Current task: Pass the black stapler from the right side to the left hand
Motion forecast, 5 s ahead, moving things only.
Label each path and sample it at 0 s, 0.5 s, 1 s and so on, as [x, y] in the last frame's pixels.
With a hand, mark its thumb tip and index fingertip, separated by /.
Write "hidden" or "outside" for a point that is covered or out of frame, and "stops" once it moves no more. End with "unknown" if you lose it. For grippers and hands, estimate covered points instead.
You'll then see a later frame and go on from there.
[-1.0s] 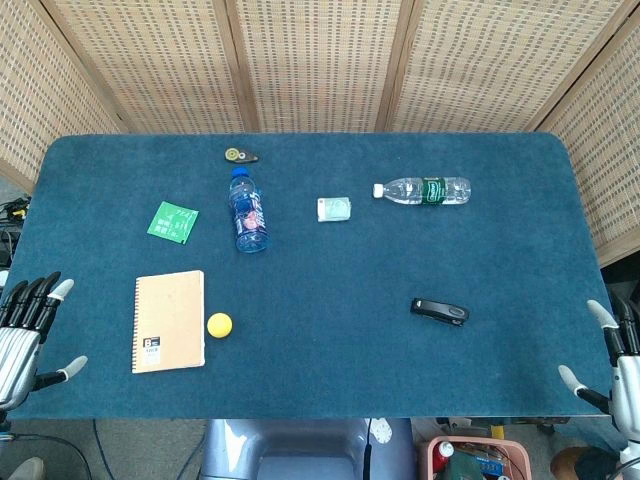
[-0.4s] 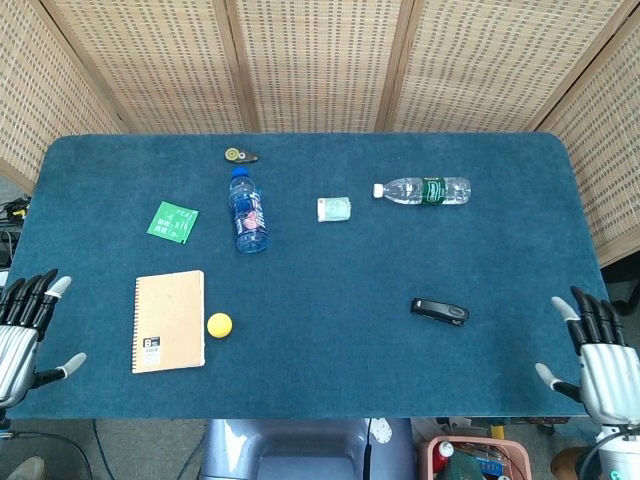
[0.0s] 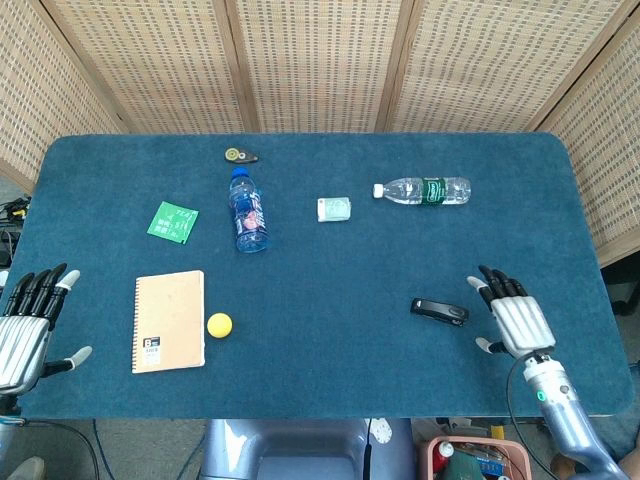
black stapler: [440, 311] [440, 311] [437, 305] [382, 281] [326, 282] [302, 293] stops
left robot hand: [90, 348]/[78, 272] [93, 342]/[80, 266] [90, 338]/[77, 261] [87, 334]/[71, 257] [83, 330]/[65, 253] [82, 329]/[64, 252] [87, 331]/[72, 253] [119, 325]/[113, 248] [197, 320]/[207, 248] [283, 318]/[294, 252] [307, 305]/[305, 275]
right robot hand: [477, 340]/[469, 278] [450, 326]/[441, 275] [441, 317]/[439, 288] [389, 293]/[382, 263] [334, 292]/[323, 263] [312, 308]/[292, 265] [329, 306]/[303, 253] [445, 313]/[433, 255] [518, 350]/[520, 289] [538, 348]/[549, 283] [543, 341]/[557, 276]

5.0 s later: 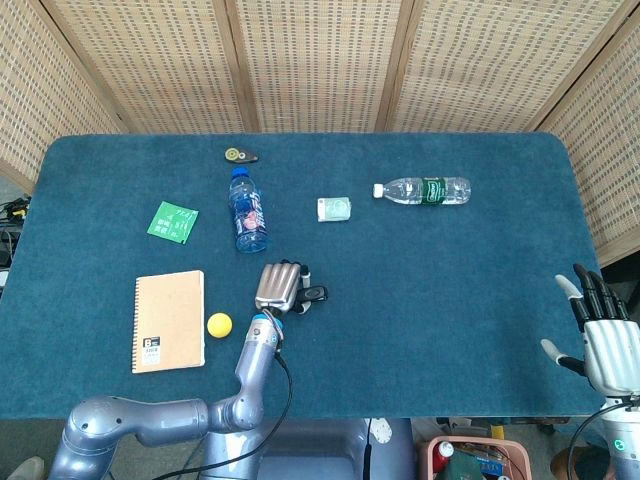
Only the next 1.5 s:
black stapler: [300, 296] [298, 288] [215, 279] [172, 305]
left robot hand: [307, 305]/[305, 275] [303, 298]/[302, 271] [216, 290]/[221, 261] [170, 314]/[178, 285]
right robot hand: [543, 341]/[557, 276] [540, 342]/[554, 278] [535, 345]/[547, 281] [531, 348]/[542, 284]

